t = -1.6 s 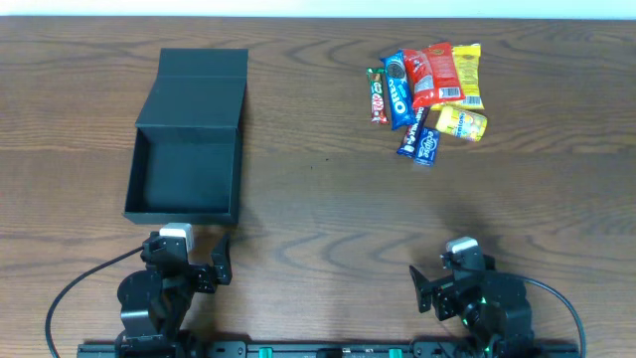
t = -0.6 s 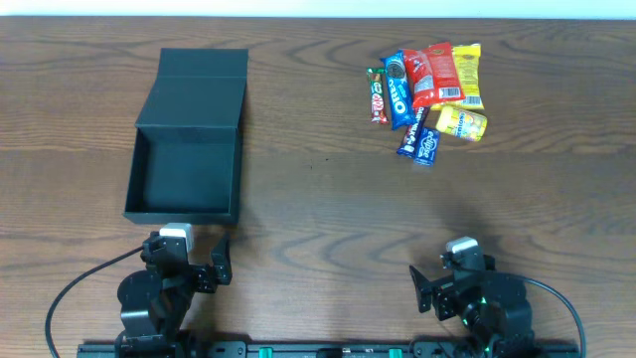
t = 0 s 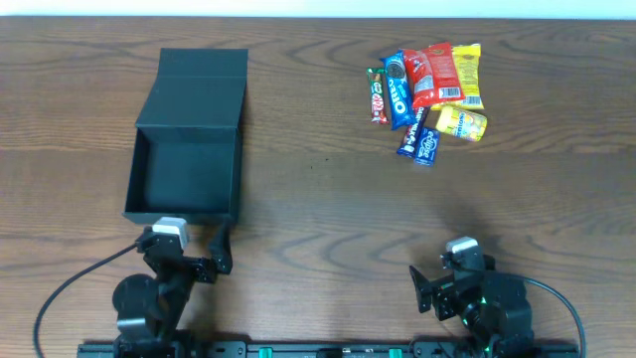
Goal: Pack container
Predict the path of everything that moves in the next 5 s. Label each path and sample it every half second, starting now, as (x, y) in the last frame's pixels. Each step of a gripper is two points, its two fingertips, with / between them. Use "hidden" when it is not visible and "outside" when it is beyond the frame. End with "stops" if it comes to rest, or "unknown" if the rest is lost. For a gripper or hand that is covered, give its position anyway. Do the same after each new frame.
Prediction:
black box with open lid: (189, 139) (189, 139) (189, 139) (189, 139) (189, 139) (192, 137) (208, 126) (230, 117) (276, 107) (312, 100) (322, 101)
left gripper: (149, 228)/(226, 224) (145, 197)/(223, 197) (145, 174)/(224, 177) (158, 179)/(233, 185) (171, 185)/(243, 193) (186, 187)/(250, 196) (211, 177)/(248, 182) (244, 170)/(259, 172) (305, 161)/(319, 165) (342, 155)/(355, 159) (321, 148)/(346, 154)

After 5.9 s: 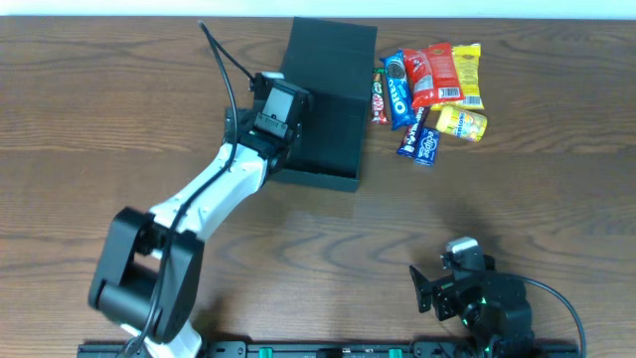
left gripper: (232, 124)/(293, 137) (267, 140)/(285, 146) (268, 141)/(289, 147) (268, 141)/(290, 147) (270, 141)/(292, 147) (266, 139)/(294, 146) (236, 123)/(301, 136) (218, 104)/(296, 114) stops
right gripper: (410, 266)/(483, 256) (410, 266)/(483, 256) (410, 266)/(483, 256) (410, 266)/(483, 256) (410, 266)/(483, 256) (410, 266)/(483, 256) (410, 266)/(483, 256) (411, 266)/(483, 255) (414, 259)/(481, 252) (416, 222)/(452, 228) (416, 181)/(452, 190)

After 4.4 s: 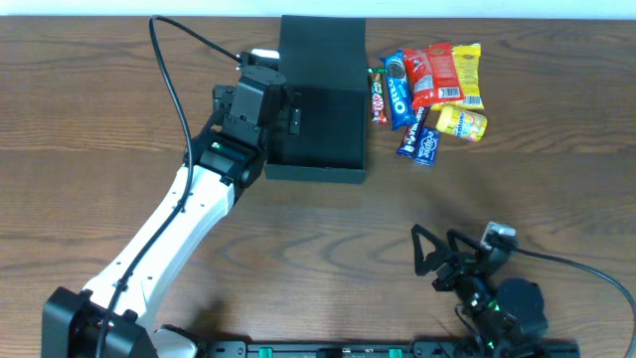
blue Oreo pack: (399, 91) (399, 91) (399, 91) (399, 91) (399, 91) (399, 91) (399, 79) (400, 59) (401, 39) (382, 43) (338, 80)
left gripper: (218, 105)/(296, 116) (219, 105)/(298, 118) (207, 107)/(285, 120) (208, 111)/(285, 124) (208, 113)/(285, 126) (208, 114)/(285, 127) (207, 114)/(285, 127) (205, 114)/(283, 127) (204, 113)/(282, 126) (145, 118)/(229, 125) (136, 133)/(214, 145)
right gripper: (415, 227)/(452, 232) (417, 194)/(453, 205) (405, 95)/(447, 97) (394, 80)/(445, 78) (379, 92)/(425, 87) (383, 92)/(416, 88) (385, 81)/(413, 77) (387, 63)/(415, 59) (388, 44)/(417, 40) (370, 45)/(399, 41) (328, 82)/(355, 79)

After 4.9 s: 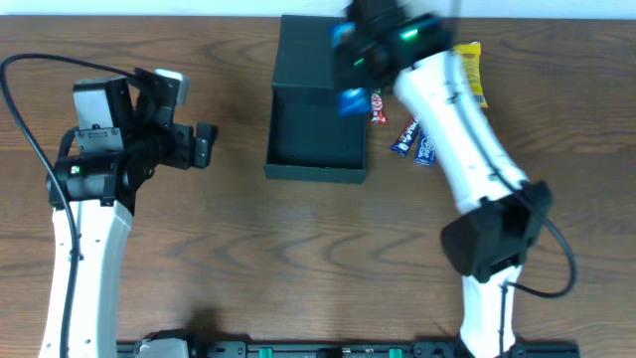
blue Oreo pack: (349, 70) (297, 122) (291, 130) (289, 133) (290, 132) (288, 132) stops
left gripper: (129, 137)/(211, 145) (162, 115)/(230, 142) (162, 115)/(230, 142) (162, 115)/(231, 142) (163, 115)/(231, 142) (163, 115)/(232, 142) stops
right gripper: (338, 72)/(366, 68) (286, 123)/(312, 123) (278, 129)/(305, 130) (266, 129)/(310, 132) (279, 125)/(310, 127) (290, 129)/(304, 130) (287, 135)/(300, 136) (297, 121)/(314, 121) (369, 35)/(434, 36) (401, 51)/(463, 51) (411, 68)/(461, 68)

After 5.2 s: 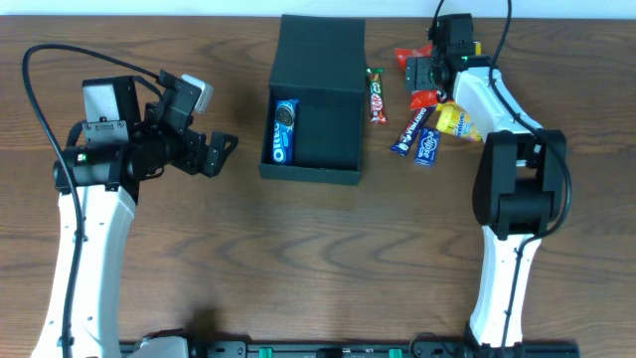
red snack bag: (427, 76) (424, 76) (428, 34) (402, 26) (340, 80) (319, 115) (317, 140) (317, 145) stops
right gripper: (409, 75)/(452, 75) (418, 76)/(439, 76) (420, 39)/(442, 39) (396, 31)/(417, 29) (343, 83)/(357, 70) (320, 114)/(335, 101) (311, 147)/(333, 130) (306, 133)/(328, 115) (311, 134)/(327, 121) (314, 146)/(326, 138) (313, 142)/(325, 133)

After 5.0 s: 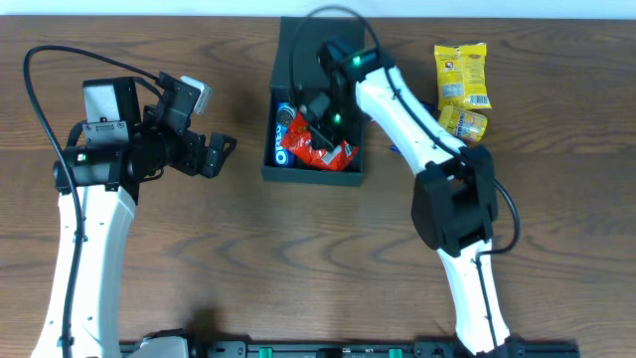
black box with open lid: (317, 103) (317, 103) (317, 104) (319, 111) (319, 116) (319, 116) (319, 116) (313, 116) (307, 116) stops
blue Oreo pack: (286, 134) (286, 134) (286, 135) (286, 142) (286, 146) (286, 147) (286, 147) (282, 149) stops
red snack bag: (319, 145) (319, 145) (320, 149) (320, 157) (320, 162) (320, 163) (320, 163) (317, 163) stops
left gripper: (166, 119)/(234, 145) (166, 120)/(234, 146) (166, 120)/(234, 146) (166, 120)/(234, 146) (165, 124)/(233, 150) (170, 128)/(236, 153) (179, 131)/(242, 155) stops
right gripper: (313, 142)/(325, 133) (309, 112)/(321, 102) (318, 140)/(329, 131) (320, 150)/(331, 141) (314, 142)/(326, 133) (332, 118)/(344, 111) (361, 110)/(375, 108) (361, 104)/(375, 103) (363, 89)/(385, 88) (414, 47)/(466, 47) (465, 54)/(517, 62)

